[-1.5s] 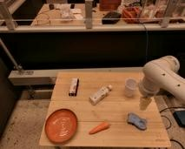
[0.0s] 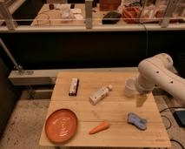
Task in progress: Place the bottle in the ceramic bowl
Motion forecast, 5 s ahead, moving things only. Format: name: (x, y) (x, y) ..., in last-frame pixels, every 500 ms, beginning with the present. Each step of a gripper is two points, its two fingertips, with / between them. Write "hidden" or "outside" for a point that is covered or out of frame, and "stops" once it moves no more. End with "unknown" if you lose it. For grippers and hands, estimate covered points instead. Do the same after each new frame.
robot's right gripper: (139, 104)/(134, 84) (137, 103)/(132, 83) (135, 102)/(131, 82) (134, 101)/(129, 81) (132, 99)/(127, 79) (130, 97)/(126, 78) (128, 96)/(124, 77) (127, 94)/(123, 76) (125, 93)/(122, 75) (124, 92)/(121, 74) (122, 91)/(120, 73)

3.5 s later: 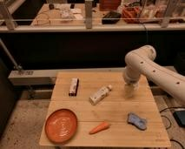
robot's right gripper: (127, 94)/(123, 76) (125, 93)/(122, 75) (124, 92)/(121, 74) (122, 91)/(120, 73) (121, 90)/(119, 72) (119, 89)/(117, 71) (117, 89)/(115, 71) (116, 88)/(114, 71) (115, 88)/(113, 71) (114, 88)/(112, 71) (114, 88)/(112, 71)

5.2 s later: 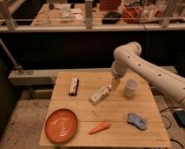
robot's right gripper: (113, 88)/(111, 71) (113, 88)/(111, 71) (112, 88)/(110, 71) (112, 88)/(110, 71) (112, 88)/(110, 71) (111, 88)/(109, 71) (111, 88)/(109, 70) (111, 88)/(109, 70) stops

